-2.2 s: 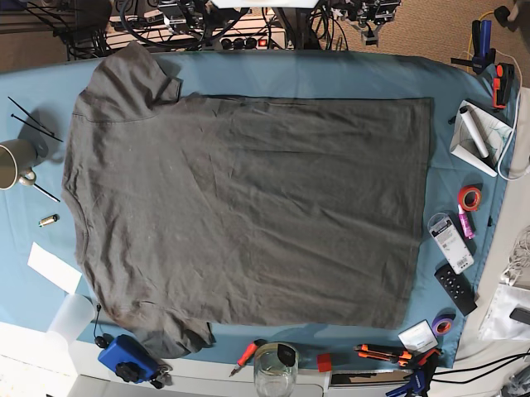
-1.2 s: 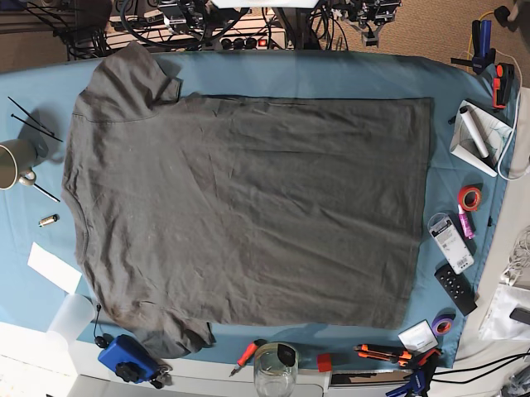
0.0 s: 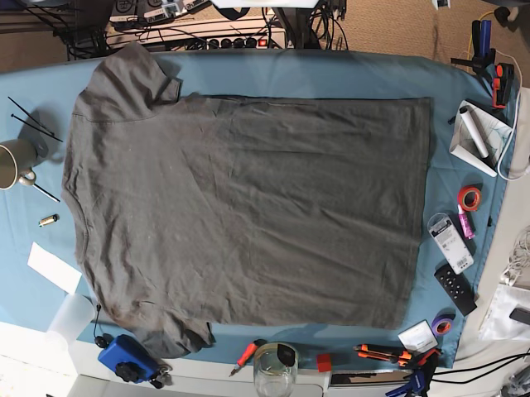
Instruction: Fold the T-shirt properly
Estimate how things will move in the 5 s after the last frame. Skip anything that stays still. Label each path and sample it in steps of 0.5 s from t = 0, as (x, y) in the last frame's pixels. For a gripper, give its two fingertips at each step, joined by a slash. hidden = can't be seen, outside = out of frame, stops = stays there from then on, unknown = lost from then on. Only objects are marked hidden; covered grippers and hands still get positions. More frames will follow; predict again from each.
robot's left gripper: outside outside outside (420, 24)/(419, 24) (434, 42)/(408, 39) (426, 71)/(399, 67) (426, 71)/(399, 68) (426, 71)/(399, 68) (426, 75)/(399, 71) (427, 89)/(400, 86) (435, 114)/(408, 113)
robot's right gripper: outside outside (99, 9)/(98, 9) (88, 8)/(83, 7) (99, 25)/(84, 24) (84, 47)/(70, 45) (88, 58)/(77, 56) (106, 67)/(94, 65) (112, 67)/(100, 64) (126, 73)/(115, 69) (126, 72)/(115, 69)

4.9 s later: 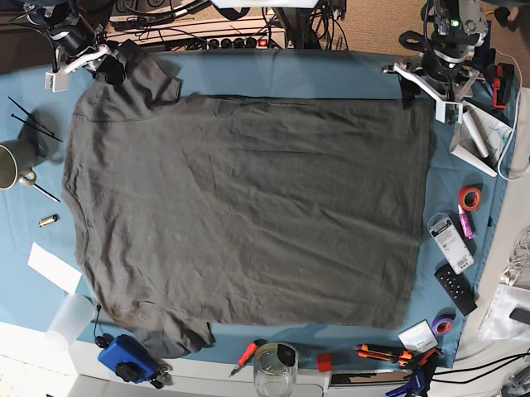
dark grey T-shirt: (238, 207) (238, 207) (238, 207) (236, 205) (234, 195) (234, 184) (234, 185) (234, 185) (234, 189) (234, 199) (234, 208)
robot's left gripper: (434, 113)/(406, 111) (442, 116)/(416, 117) (421, 121)/(410, 122) (413, 116)/(411, 116) (421, 97)/(419, 97) (426, 78)/(424, 78) (436, 87)/(434, 87) (437, 92)/(435, 92) (443, 110)/(441, 110) (447, 129)/(446, 129) (444, 145)/(442, 145)
robot's right gripper: (126, 72)/(115, 69) (127, 71)/(116, 68) (127, 70)/(116, 67) (120, 67)/(119, 67) (102, 55)/(101, 55) (96, 45)/(95, 45) (93, 55)/(92, 54) (79, 70)/(78, 70) (76, 83)/(75, 82) (72, 99)/(71, 99) (68, 123)/(67, 123)

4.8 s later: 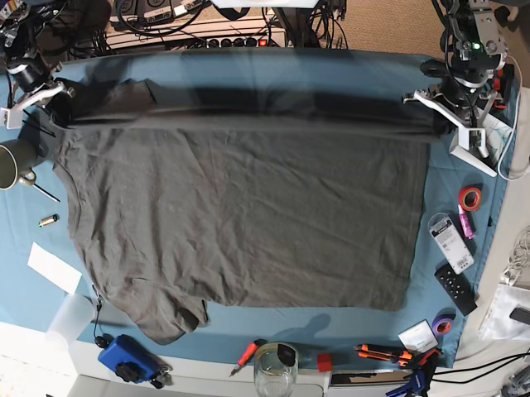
dark grey T-shirt: (234, 205) (234, 213) (235, 217) (235, 221) (235, 224) (235, 226) stops
robot's left gripper: (444, 134)/(442, 135) (442, 151)/(440, 151) (441, 166)/(439, 166) (435, 177)/(433, 178) (438, 192)/(436, 192) (435, 201)/(433, 202) (415, 206)/(413, 206) (420, 217)/(418, 217) (431, 219)/(418, 218) (429, 205)/(413, 205) (432, 186)/(417, 187)
robot's right gripper: (71, 113)/(70, 113) (79, 134)/(78, 134) (79, 151)/(78, 150) (72, 160)/(71, 159) (83, 174)/(82, 174) (88, 189)/(87, 189) (83, 188)/(82, 188) (83, 188)/(82, 188) (91, 192)/(81, 190) (69, 203)/(59, 200) (73, 190)/(63, 186)

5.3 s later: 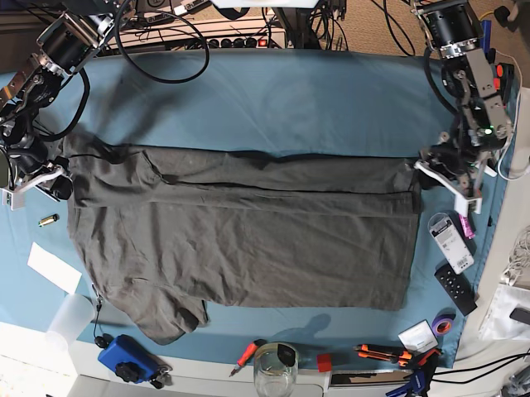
robot's left gripper: (435, 186)/(421, 189) (433, 188)/(420, 191) (427, 176)/(414, 179) (430, 187)/(417, 189) (430, 177)/(405, 180) (419, 176)/(399, 182) (418, 174)/(409, 177) (420, 173)/(411, 176) (420, 172)/(411, 176) (419, 171)/(410, 174) (402, 173)/(401, 173)
robot's right gripper: (73, 189)/(64, 185) (74, 188)/(64, 185) (74, 187)/(65, 184) (74, 187)/(65, 183) (73, 184)/(63, 180) (68, 187)/(60, 183) (56, 164)/(48, 159) (58, 153)/(46, 146) (64, 153)/(55, 144) (75, 167)/(66, 158) (86, 170)/(85, 169)

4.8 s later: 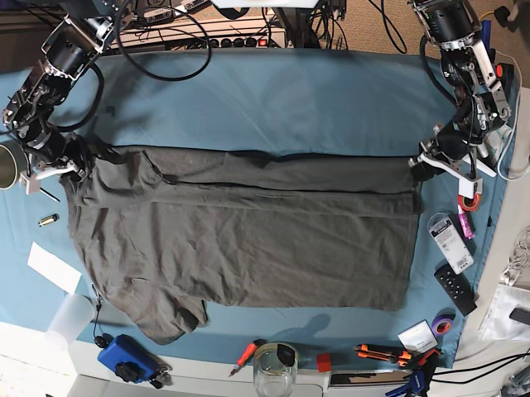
dark grey T-shirt: (235, 229) (234, 229) (233, 223) (229, 203) (227, 195) (224, 187) (223, 182) stops
robot's left gripper: (417, 173)/(416, 174) (409, 174)/(408, 175) (423, 173)/(422, 173) (428, 150)/(427, 150) (449, 131)/(448, 131) (456, 120)/(455, 120) (443, 132)/(430, 133) (429, 130)/(417, 131) (419, 127)/(405, 128) (411, 121)/(400, 123) (404, 119)/(402, 119)
robot's right gripper: (88, 170)/(86, 169) (79, 167)/(78, 166) (71, 159)/(70, 159) (66, 137)/(65, 136) (62, 121)/(60, 120) (48, 109)/(47, 109) (51, 108)/(50, 107) (51, 108)/(50, 107) (51, 108)/(50, 107) (51, 108)/(50, 107) (53, 112)/(52, 112)

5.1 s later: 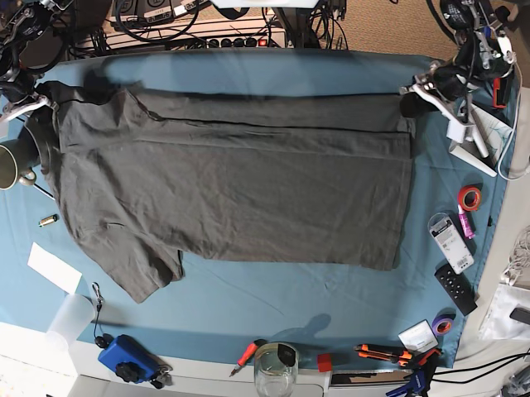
dark grey T-shirt: (224, 181) (229, 168) (230, 163) stops
robot's left gripper: (407, 118)/(405, 118) (426, 109)/(425, 109) (426, 104)/(425, 105) (435, 112)/(422, 113) (466, 166)/(451, 167) (419, 175)/(403, 172) stops
robot's right gripper: (53, 114)/(52, 113) (55, 106)/(54, 106) (57, 96)/(55, 95) (64, 107)/(56, 105) (47, 167)/(38, 163) (70, 242)/(61, 239) (78, 260)/(64, 254) (99, 232)/(84, 230) (97, 226)/(96, 226) (98, 224)/(97, 223) (100, 214)/(99, 213)

